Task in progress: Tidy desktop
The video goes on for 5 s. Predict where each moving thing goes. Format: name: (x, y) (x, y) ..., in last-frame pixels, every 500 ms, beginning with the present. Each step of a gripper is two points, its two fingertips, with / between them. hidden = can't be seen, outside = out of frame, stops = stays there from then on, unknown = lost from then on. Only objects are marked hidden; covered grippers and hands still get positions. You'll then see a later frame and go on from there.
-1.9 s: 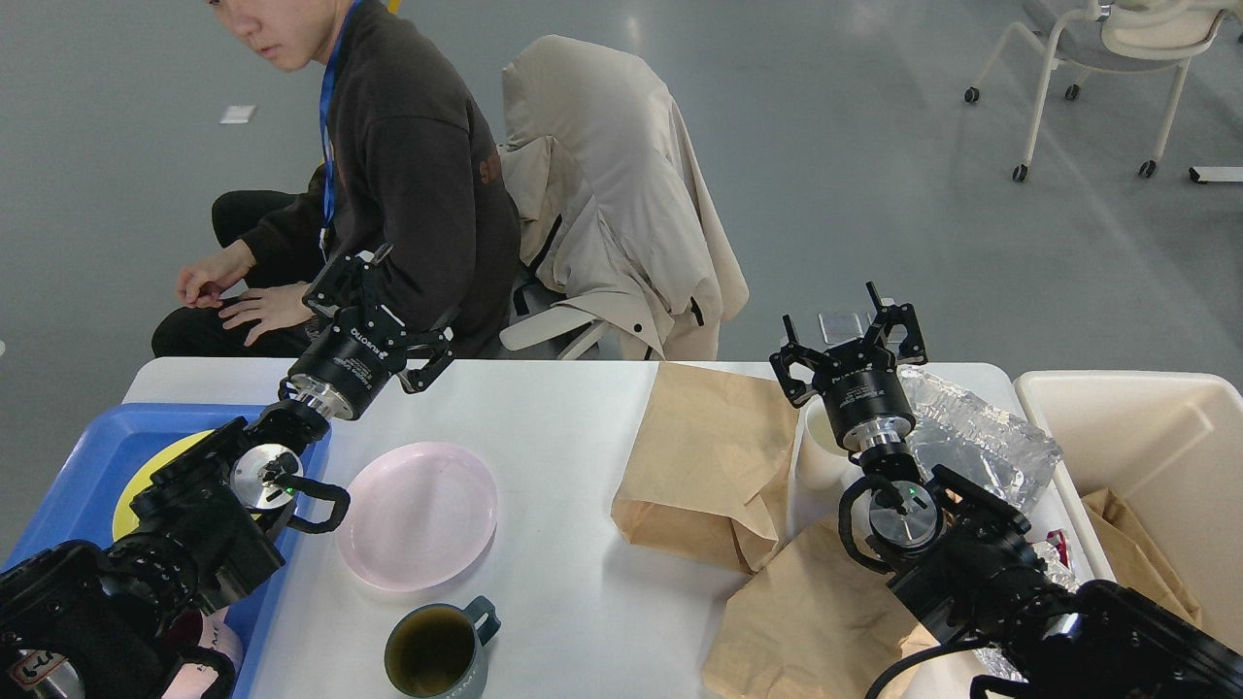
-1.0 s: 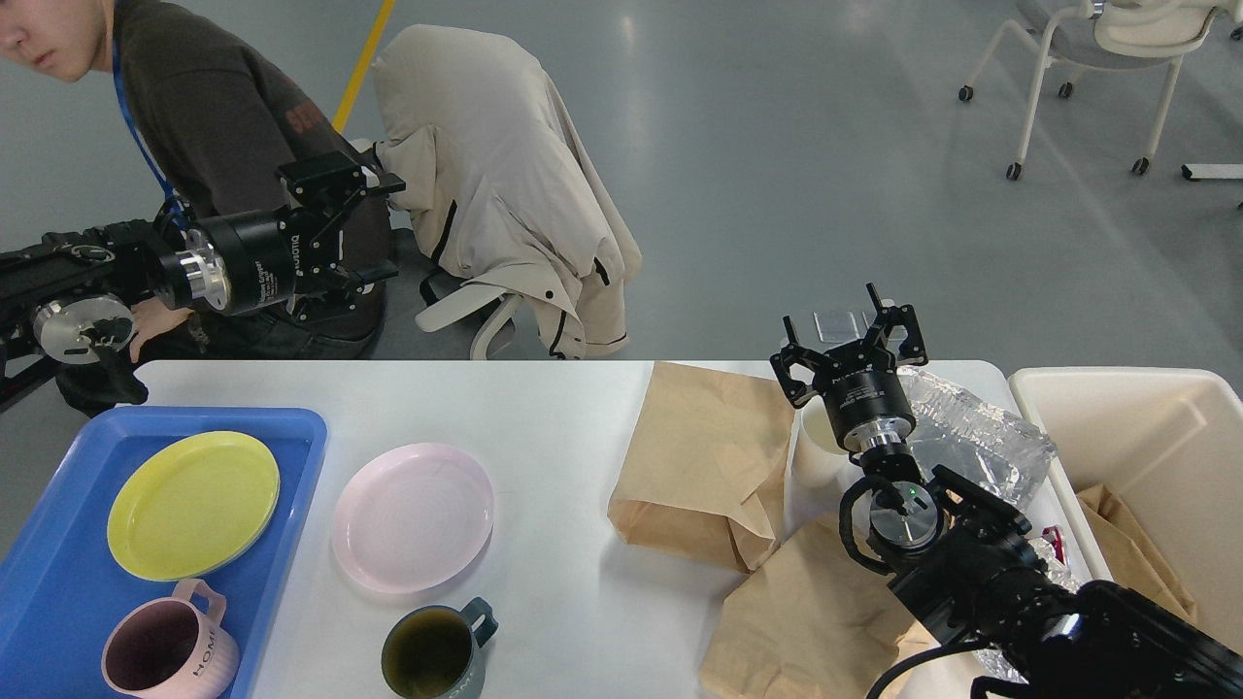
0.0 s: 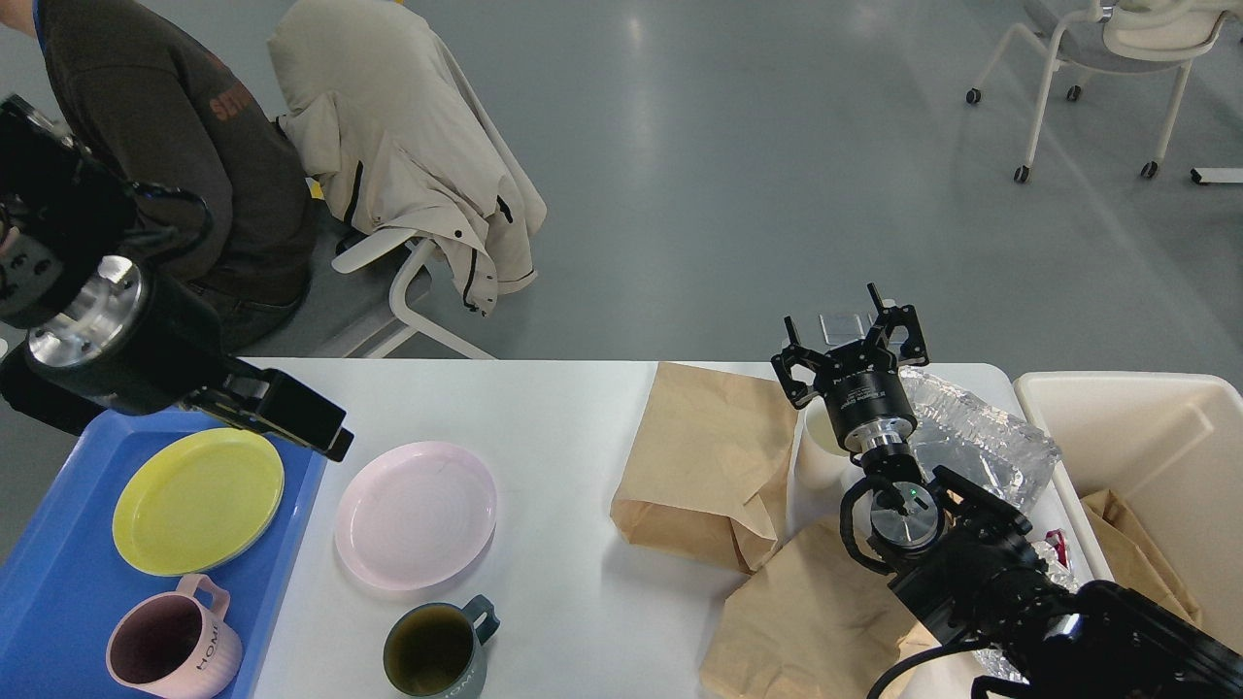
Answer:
dark teal mug: (439, 654) (439, 654) (437, 655) (436, 637) (386, 454) (129, 517) (17, 591) (40, 638) (38, 645) stops
robot's left gripper: (365, 494)/(283, 460) (422, 620)/(376, 588) (421, 616)/(418, 614) (413, 618)/(413, 618) (274, 319)/(274, 318) outside outside (3, 616)/outside (66, 561)/(16, 529) (146, 132)/(78, 101) (394, 342)/(347, 310)

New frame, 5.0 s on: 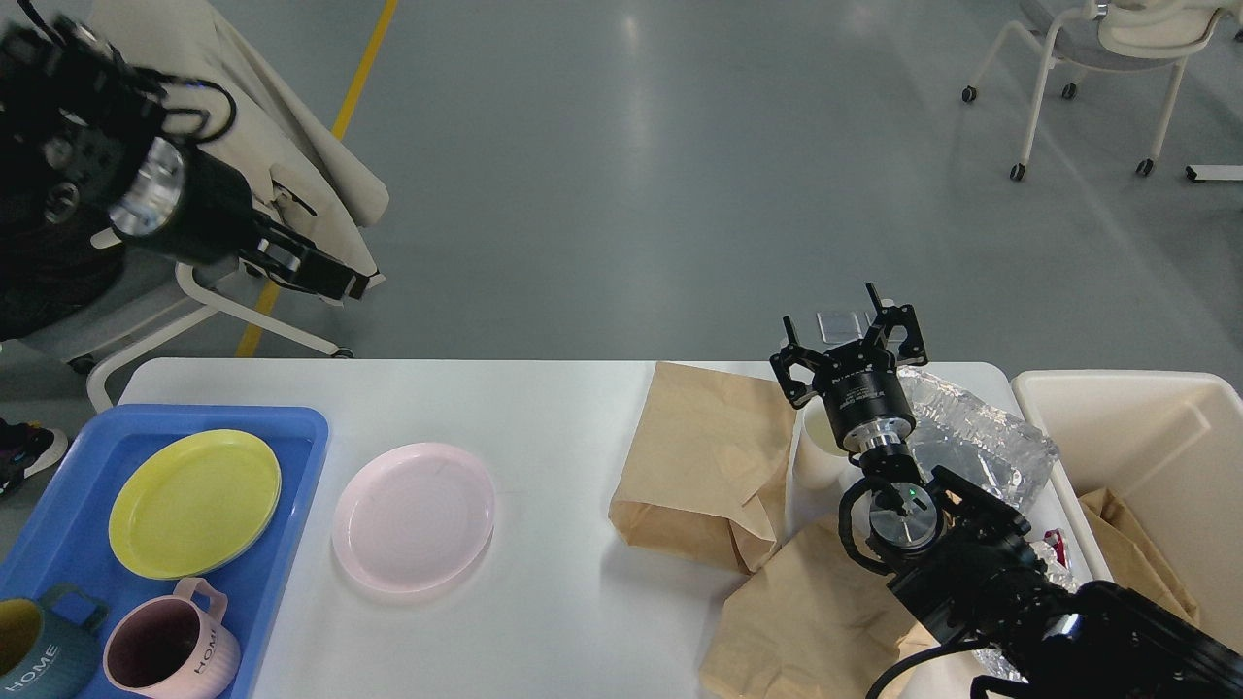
robot's left gripper: (378, 308)/(329, 277) (376, 482)/(336, 455) (367, 488)/(321, 471) (351, 497)/(307, 484) (360, 506)/(318, 495) (396, 450)/(353, 441) (382, 505)/(339, 497) (383, 490)/(339, 482) (345, 495)/(300, 488) (374, 493)/(330, 485) (382, 510)/(337, 501)

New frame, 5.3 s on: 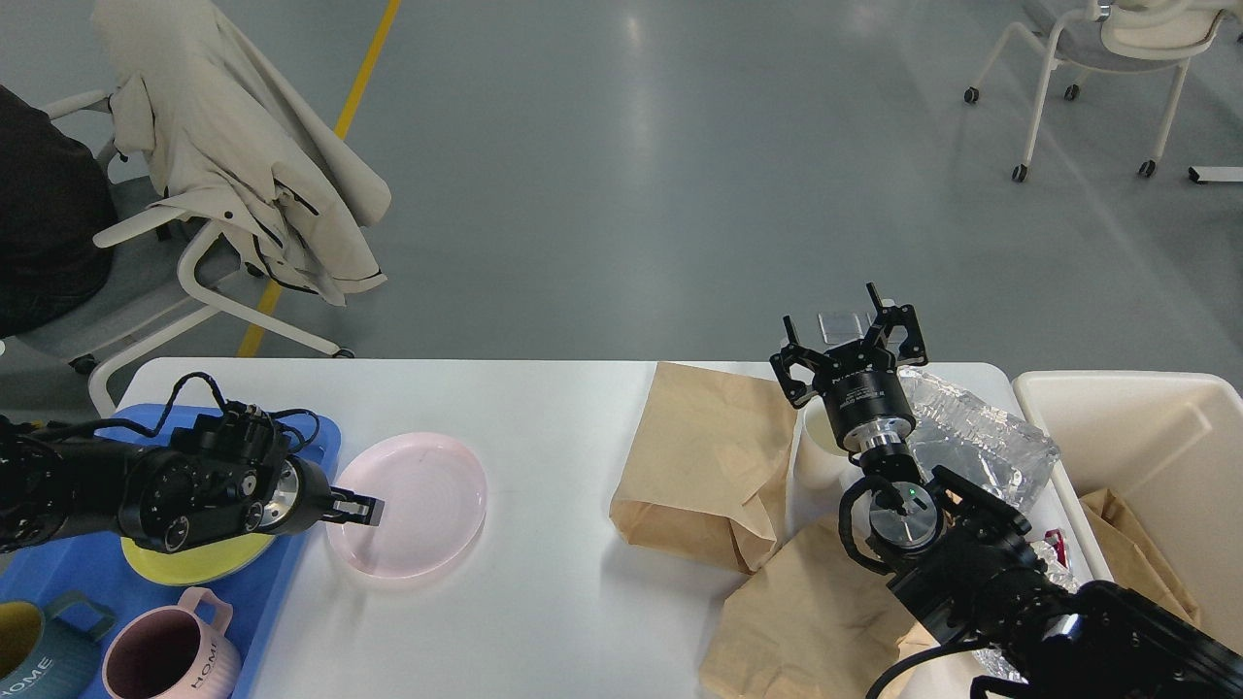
pink plate: (408, 507) (408, 507) (408, 507) (408, 507) (411, 517) (410, 468) (299, 428) (155, 473) (166, 503) (190, 509) (186, 511)
robot's left gripper: (362, 506)/(317, 498) (345, 508)/(299, 502) (357, 508)/(314, 501) (357, 512)/(320, 505) (337, 515)/(337, 515) (356, 465)/(356, 465) (196, 316)/(196, 316) (67, 442)/(67, 442) (104, 475)/(50, 461) (192, 310)/(132, 296) (430, 25)/(385, 67)

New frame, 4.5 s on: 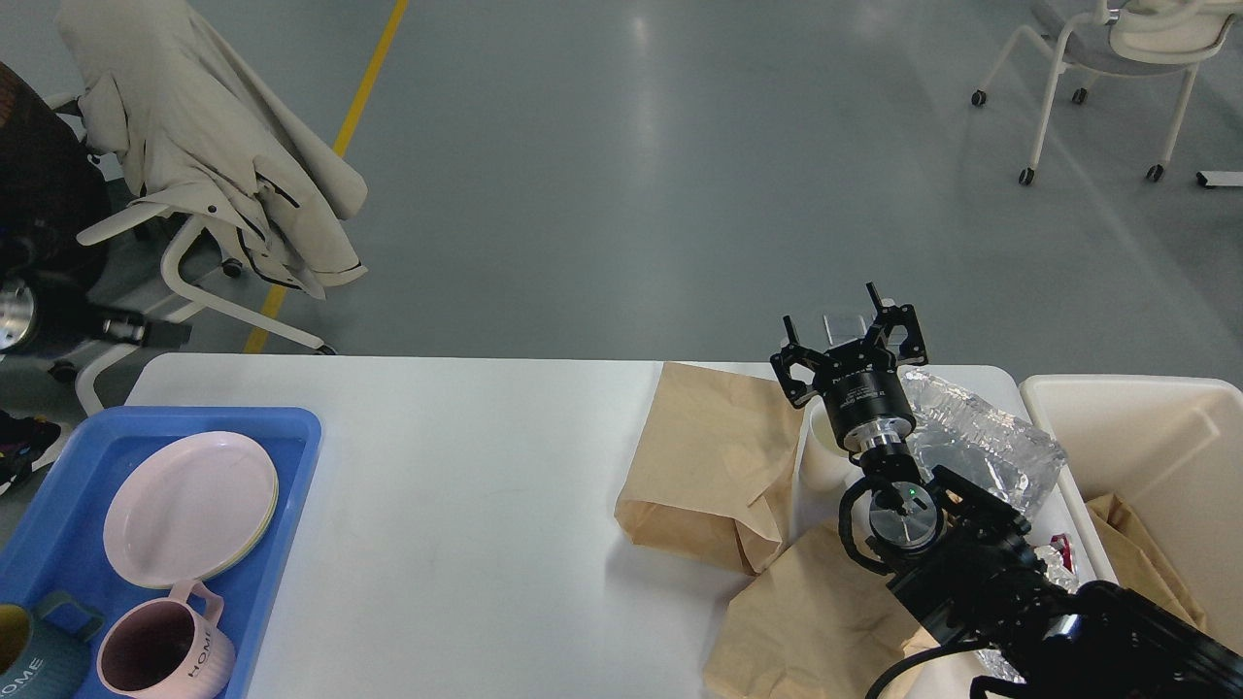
robot's left gripper: (204, 280)/(143, 267) (431, 20)/(392, 70) (356, 83)/(386, 165) (309, 76)/(358, 157) (282, 51)/(348, 131) (297, 134)/(363, 206) (341, 265)/(397, 327) (310, 291)/(373, 345) stops
robot's right gripper: (865, 285)/(791, 316) (865, 285)/(791, 316) (865, 285)/(791, 316) (865, 285)/(791, 315) (865, 284)/(791, 315) (865, 284)/(791, 315) (865, 285)/(791, 316) (865, 285)/(791, 316) (865, 285)/(791, 316) (865, 285)/(791, 316) (804, 233)/(730, 273)

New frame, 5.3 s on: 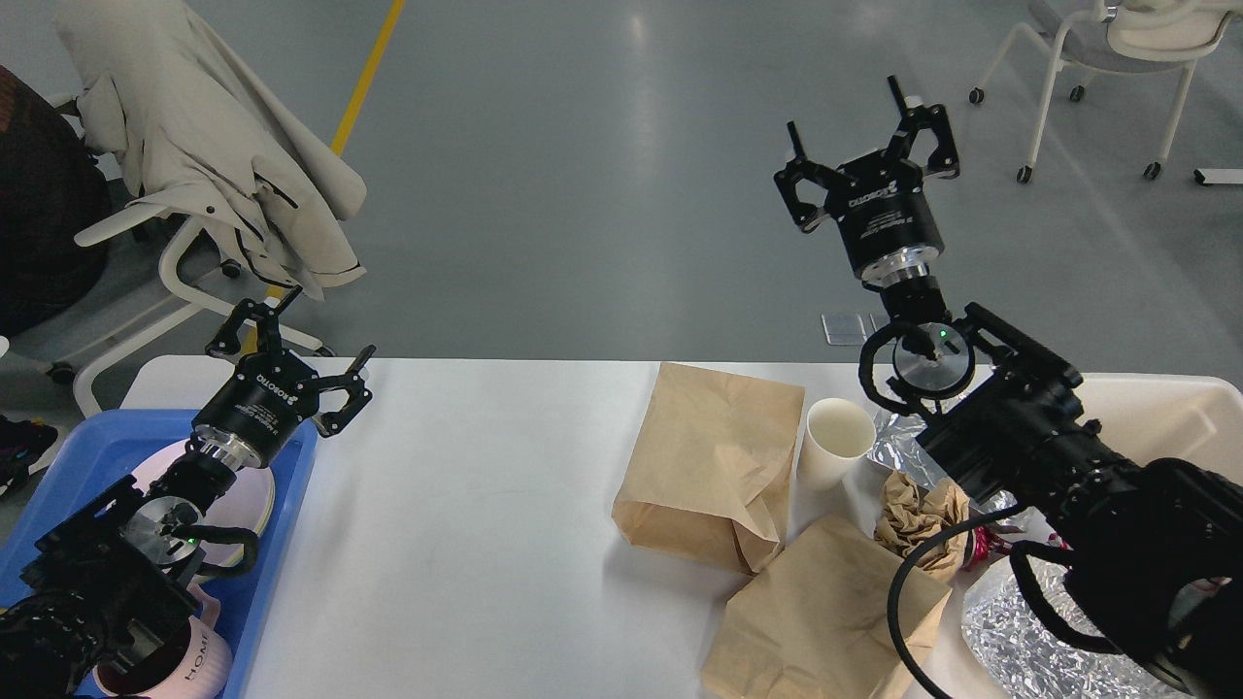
brown paper bag: (823, 625) (823, 625) (823, 625) (823, 625) (823, 625) (823, 625) (823, 625) (823, 625) (831, 627) (856, 607) (925, 359)
robot's right gripper: (894, 70)/(802, 112) outside/(893, 23) (1095, 56)/(985, 86) outside/(840, 62) (931, 124)/(1035, 120) (872, 415)/(988, 419) (833, 585)/(924, 600) (828, 649)/(913, 669) (880, 665)/(880, 665) (901, 626)/(901, 626) (1005, 308)/(1005, 308)

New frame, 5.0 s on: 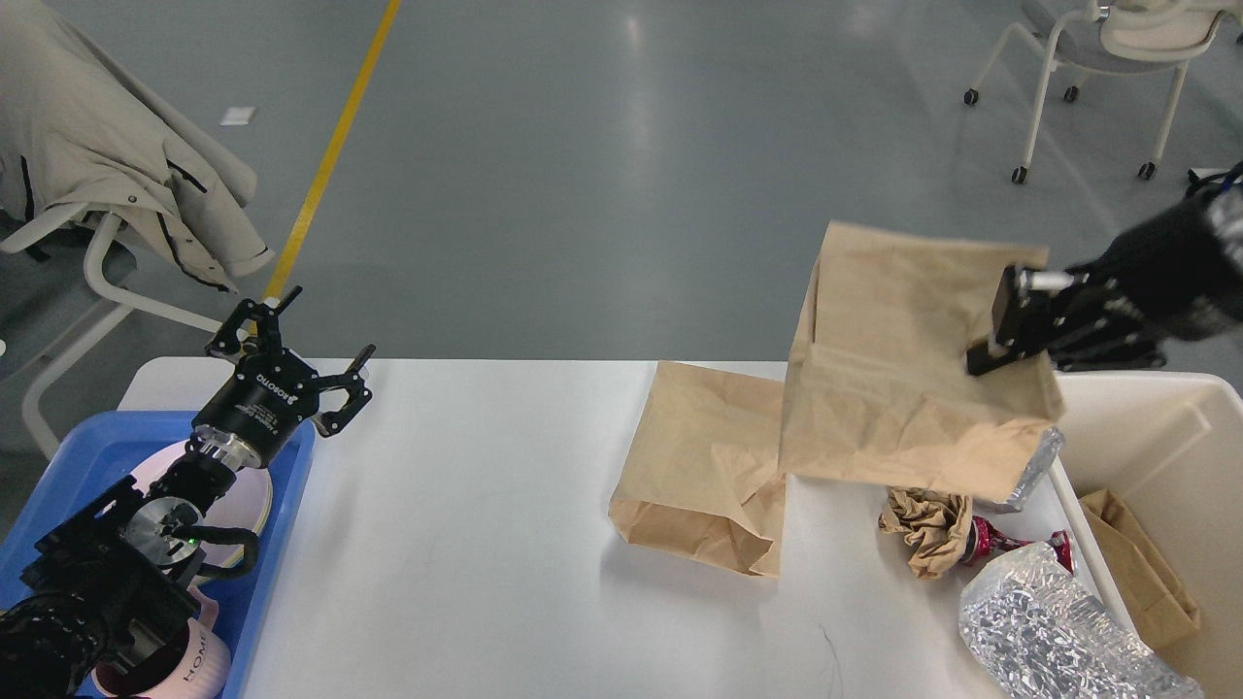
brown paper bag: (921, 361) (1240, 215) (1240, 489) (1194, 534) hidden hidden hidden hidden hidden hidden hidden
brown paper bag: (709, 466) (709, 466) (709, 466) (709, 466) (709, 466) (709, 466) (709, 466) (709, 464) (715, 461) (744, 456) (790, 422)
white paper cup: hidden (808, 388) (747, 377) (717, 379) (725, 379) (757, 379) (788, 382) (802, 386) (801, 386) (785, 371) hidden
robot's right gripper: (1001, 314)/(1001, 314) outside outside (1229, 518)/outside (1177, 297)/outside (900, 225)/(1004, 225) (722, 424)/(797, 434) (713, 475)/(783, 488) (747, 516)/(752, 517) (759, 521)/(759, 521) (830, 464)/(830, 464)

